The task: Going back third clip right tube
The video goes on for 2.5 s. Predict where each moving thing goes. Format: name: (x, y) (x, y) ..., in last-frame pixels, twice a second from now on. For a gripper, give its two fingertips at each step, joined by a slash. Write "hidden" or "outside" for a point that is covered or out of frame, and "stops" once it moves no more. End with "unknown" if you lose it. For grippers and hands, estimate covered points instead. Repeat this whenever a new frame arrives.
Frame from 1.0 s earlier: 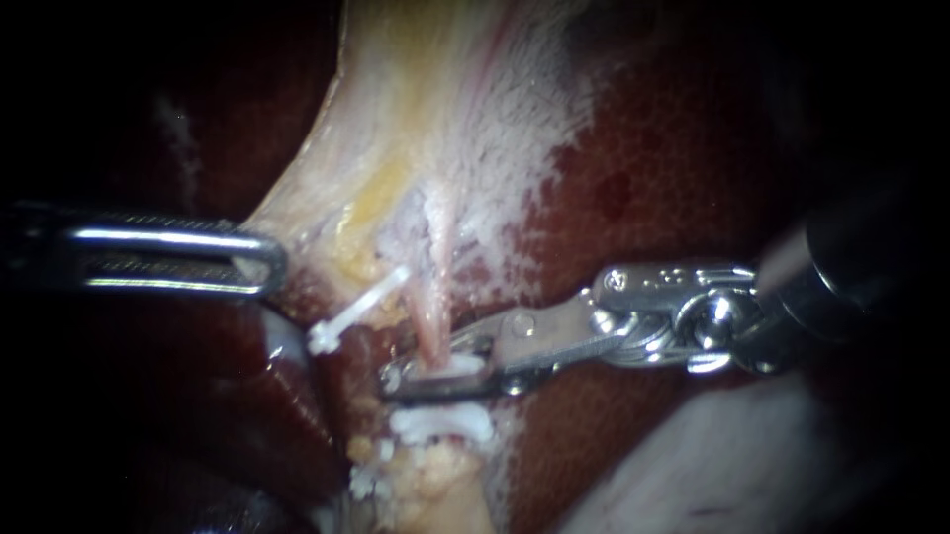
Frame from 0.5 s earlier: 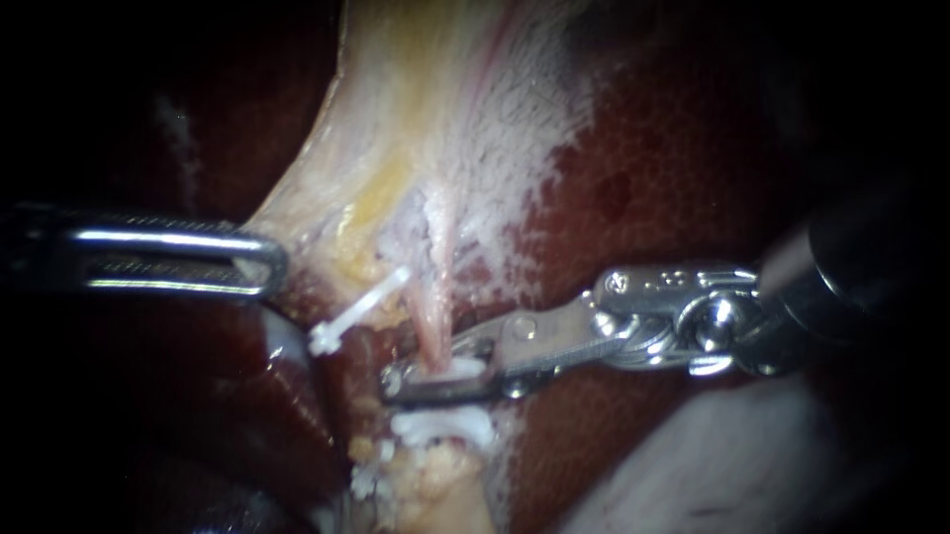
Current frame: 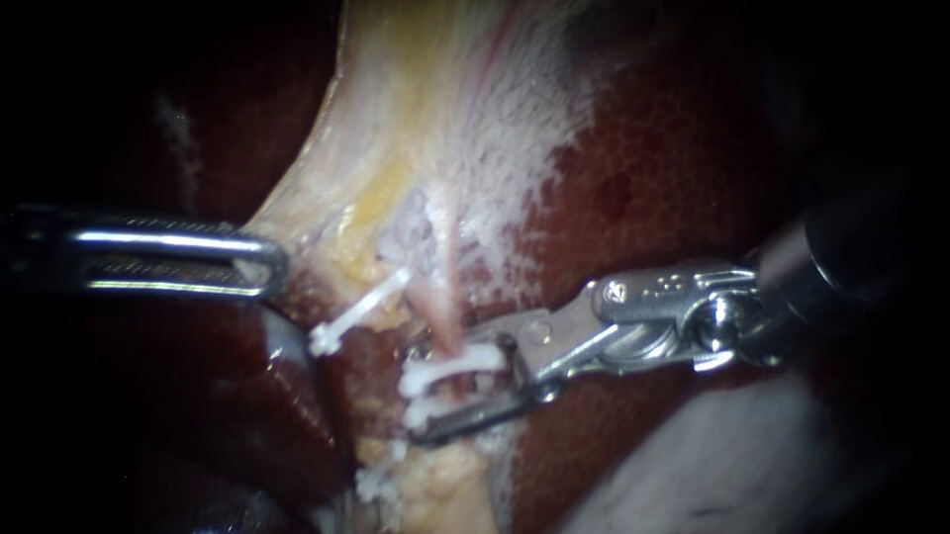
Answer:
pale yellow gallbladder: (395, 166) (395, 166) (395, 166) (402, 164) (410, 162) (417, 160)
left gripper: (287, 271)/(282, 258) (287, 273)/(282, 260) (283, 268)/(278, 254) (310, 279)/(305, 264) (337, 289)/(332, 274) (364, 300)/(359, 285)
right gripper: (410, 438)/(407, 355) (442, 421)/(456, 325) (542, 390)/(527, 277) (553, 393)/(538, 278) (565, 395)/(550, 278) (576, 398)/(561, 279)

